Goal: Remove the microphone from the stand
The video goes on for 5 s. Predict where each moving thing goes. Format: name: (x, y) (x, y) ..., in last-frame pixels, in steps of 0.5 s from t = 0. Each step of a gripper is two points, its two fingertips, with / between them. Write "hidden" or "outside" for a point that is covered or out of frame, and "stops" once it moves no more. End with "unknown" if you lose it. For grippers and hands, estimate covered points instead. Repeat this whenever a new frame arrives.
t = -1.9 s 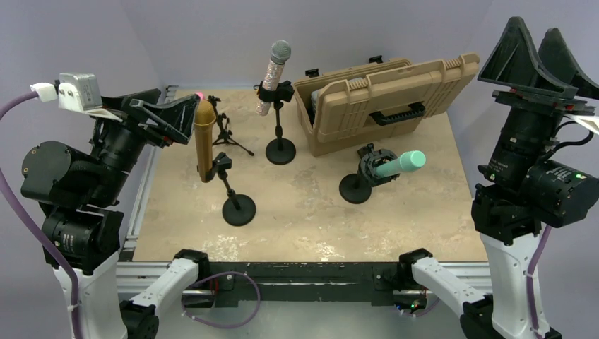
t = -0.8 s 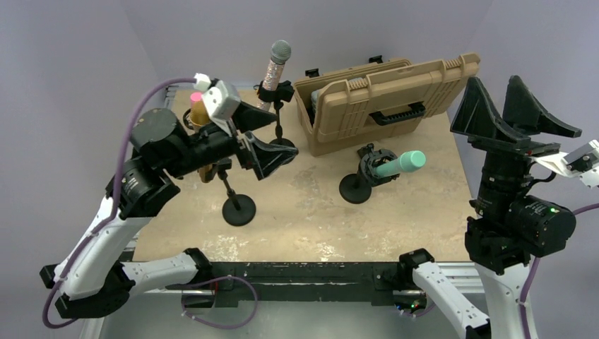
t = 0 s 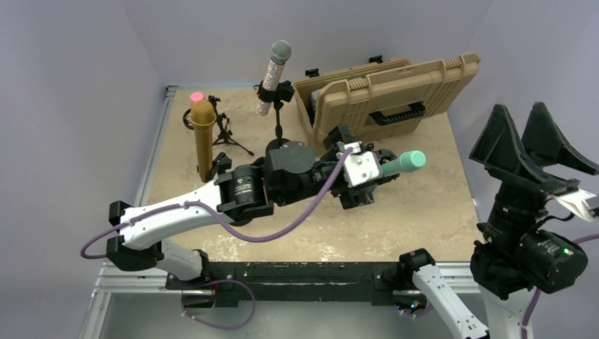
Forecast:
mint green microphone: (401, 164) (401, 164) (401, 160) (403, 150) (352, 134) hidden (297, 218) (304, 210) (311, 207) stops
robot's left gripper: (362, 141)/(378, 183) (395, 154)/(406, 191) (406, 150)/(414, 169) (414, 141)/(421, 158) (377, 109)/(388, 131) (325, 173)/(334, 188) (302, 200)/(311, 211) (299, 192)/(312, 193) (299, 194)/(322, 192) (294, 193)/(321, 195) (308, 190)/(332, 200)
robot's right gripper: (497, 98)/(536, 97) (510, 116)/(548, 112) (514, 129)/(551, 123) (527, 141)/(562, 133) (531, 141)/(565, 134) (488, 116)/(523, 110) (481, 108)/(516, 104) (472, 107)/(507, 102) (408, 98)/(441, 99) (386, 100)/(413, 103) (373, 113)/(394, 118)

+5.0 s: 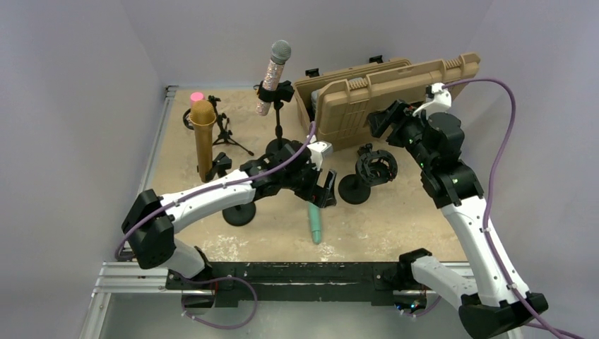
robot's left gripper: (314, 190)/(335, 202) (326, 162)/(345, 174) (339, 146)/(360, 145) (348, 141)/(369, 139) (350, 153)/(371, 149) (356, 153)/(371, 146) (364, 157)/(374, 149) (359, 151)/(371, 141) (362, 151)/(371, 143) (363, 150)/(369, 145) (363, 158)/(370, 153)
robot's right gripper: (370, 116)/(391, 121) (370, 107)/(391, 111) (389, 92)/(410, 91) (389, 92)/(411, 91) (389, 95)/(410, 92) (390, 99)/(411, 95) (391, 102)/(412, 98) stops

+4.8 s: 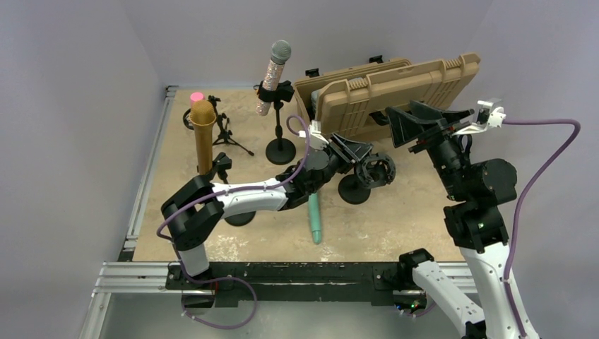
gold microphone: (204, 140) (204, 140) (204, 140) (204, 140) (204, 140) (204, 140) (204, 140) (204, 140) (212, 142) (221, 146) (233, 143)
short black stand with clip: (232, 194) (232, 194) (232, 194) (232, 194) (232, 194) (232, 194) (232, 194) (232, 194) (242, 186) (254, 178) (258, 179)
robot's left gripper: (364, 153)/(370, 148) (363, 161)/(370, 156) (355, 168)/(364, 163) (328, 161)/(351, 163) (307, 174)/(321, 199) (208, 142)/(234, 168) (144, 163)/(179, 170) (144, 168)/(179, 171) (153, 172)/(188, 175) (184, 173)/(216, 182) (206, 172)/(237, 184)
robot's right gripper: (388, 105)/(409, 100) (387, 106)/(408, 100) (387, 105)/(408, 99) (379, 101)/(401, 95) (345, 112)/(366, 91) (262, 143)/(274, 117) (212, 130)/(233, 121) (189, 140)/(214, 136) (195, 143)/(207, 140) (221, 140)/(225, 128) (223, 159)/(223, 146)

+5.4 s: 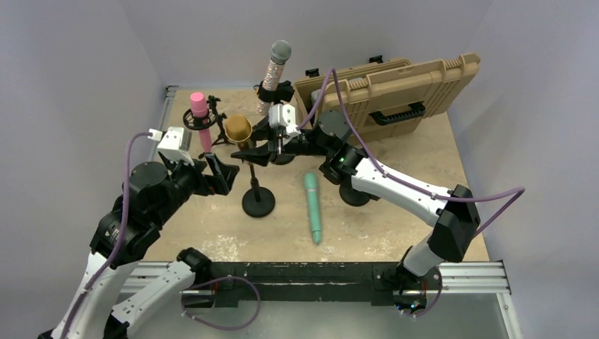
gold microphone: (243, 138) (245, 131) (253, 137) (257, 136) (263, 132) (262, 135) (262, 137) (261, 138) (261, 138) (275, 135) (297, 160)
short black stand with clip: (256, 186) (256, 185) (262, 187) (263, 190) (264, 195) stops
robot's left gripper: (208, 162)/(238, 166) (222, 145)/(240, 139) (231, 141)/(245, 131) (240, 152)/(250, 145) (248, 157)/(253, 154) (239, 168)/(255, 171) (236, 163)/(257, 184) (255, 159)/(267, 181) (261, 166)/(265, 175) (259, 169)/(263, 178) (257, 168)/(262, 178)
robot's right gripper: (232, 152)/(232, 139) (234, 143)/(236, 127) (226, 149)/(237, 122) (229, 134)/(258, 119) (241, 130)/(256, 121) (241, 132)/(249, 122) (239, 136)/(246, 125) (238, 138)/(245, 127) (238, 140)/(244, 128) (241, 136)/(248, 125) (275, 152)/(282, 143)

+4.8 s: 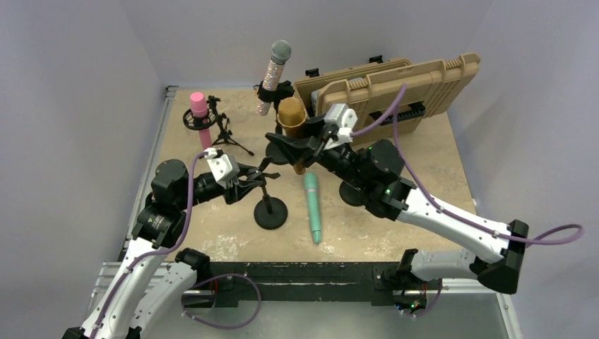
mint green microphone: (313, 207) (313, 207) (313, 207) (313, 207) (313, 207) (320, 206) (332, 205) stops
gold microphone: (295, 132) (299, 193) (296, 206) (296, 205) (292, 206) (288, 200) stops
robot's left gripper: (257, 169)/(262, 179) (255, 165)/(263, 180) (249, 161)/(263, 184) (237, 157)/(256, 177) (236, 157)/(255, 176) (237, 159)/(256, 179) (238, 149)/(254, 159) (250, 153)/(260, 158) (256, 155)/(262, 159) (256, 169)/(260, 172) (247, 175)/(261, 179)
robot's right gripper: (268, 131)/(275, 121) (277, 192)/(283, 187) (273, 209)/(279, 208) (282, 198)/(290, 199) (281, 197)/(289, 198) (278, 191)/(292, 192) (276, 171)/(291, 169) (279, 178)/(293, 174) (279, 176)/(293, 172) (276, 179)/(290, 173) (278, 175)/(294, 168)

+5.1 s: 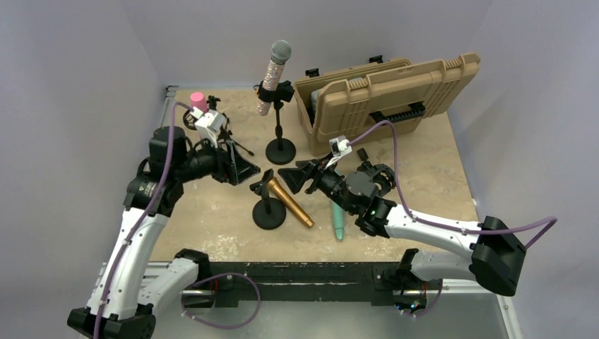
gold microphone: (288, 200) (288, 200) (288, 200) (288, 200) (288, 200) (288, 200) (292, 201) (299, 202) stops
glittery microphone with silver head: (273, 77) (273, 77) (273, 77) (271, 79) (269, 80) (267, 81) (253, 96) (240, 115) (226, 125) (214, 131) (214, 131)
tall black stand with clip: (279, 126) (279, 126) (279, 126) (278, 127) (278, 127) (277, 127) (265, 139) (247, 162) (239, 172) (235, 175) (235, 175)
robot's left gripper: (244, 162)/(259, 169) (224, 113)/(245, 115) (224, 107)/(247, 112) (227, 109)/(250, 115) (228, 109)/(250, 114) (228, 108)/(250, 114) (227, 108)/(248, 113) (216, 109)/(238, 116) (211, 113)/(235, 120) (200, 125)/(230, 129) (202, 123)/(232, 123)
robot's right gripper: (279, 170)/(295, 162) (273, 118)/(295, 107) (256, 40)/(287, 38) (261, 37)/(294, 39) (262, 44)/(291, 43) (265, 49)/(281, 48) (242, 67)/(259, 64) (237, 80)/(253, 79) (221, 91)/(246, 86) (249, 81)/(278, 68) (275, 116)/(301, 99)

